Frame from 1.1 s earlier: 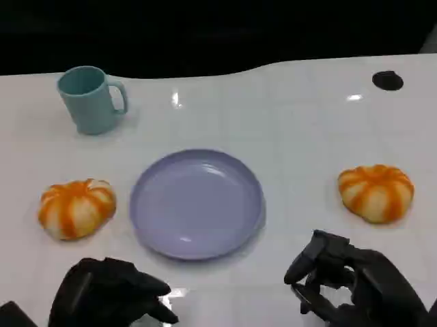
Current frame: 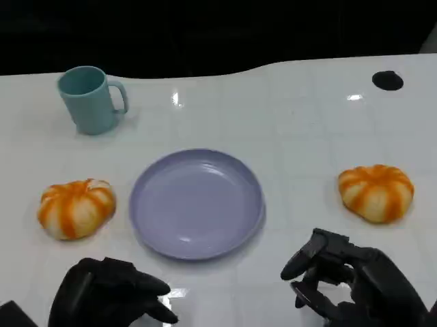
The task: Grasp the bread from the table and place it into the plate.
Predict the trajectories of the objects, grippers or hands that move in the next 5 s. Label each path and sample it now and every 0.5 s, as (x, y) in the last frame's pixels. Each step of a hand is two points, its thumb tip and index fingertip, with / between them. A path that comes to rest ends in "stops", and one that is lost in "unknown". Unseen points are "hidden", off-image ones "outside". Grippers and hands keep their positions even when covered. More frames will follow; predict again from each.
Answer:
orange striped bread: (376, 193) (376, 193) (376, 193) (376, 193) (376, 193) (377, 194) (375, 191) (365, 185) (353, 177) (321, 172) (263, 176)
right black robot hand: (291, 283)/(281, 277) (301, 262)/(279, 232) (338, 223)/(307, 171) (374, 226)/(332, 168) (379, 219)/(341, 166) (382, 228)/(356, 180) (376, 226)/(352, 173) (362, 218)/(342, 171) (347, 208)/(332, 171) (314, 202)/(301, 169) (260, 210)/(245, 175)

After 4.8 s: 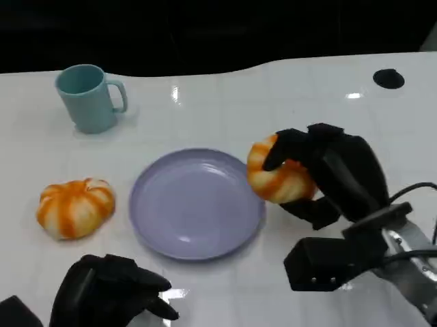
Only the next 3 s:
orange striped bread: (283, 170) (234, 185) (206, 199) (203, 213) (201, 221) stops
right black robot hand: (280, 204)/(264, 168) (231, 219)/(215, 185) (218, 229)/(188, 181) (224, 236)/(192, 177) (235, 242)/(206, 183) (265, 251)/(244, 227) (289, 259)/(272, 262)

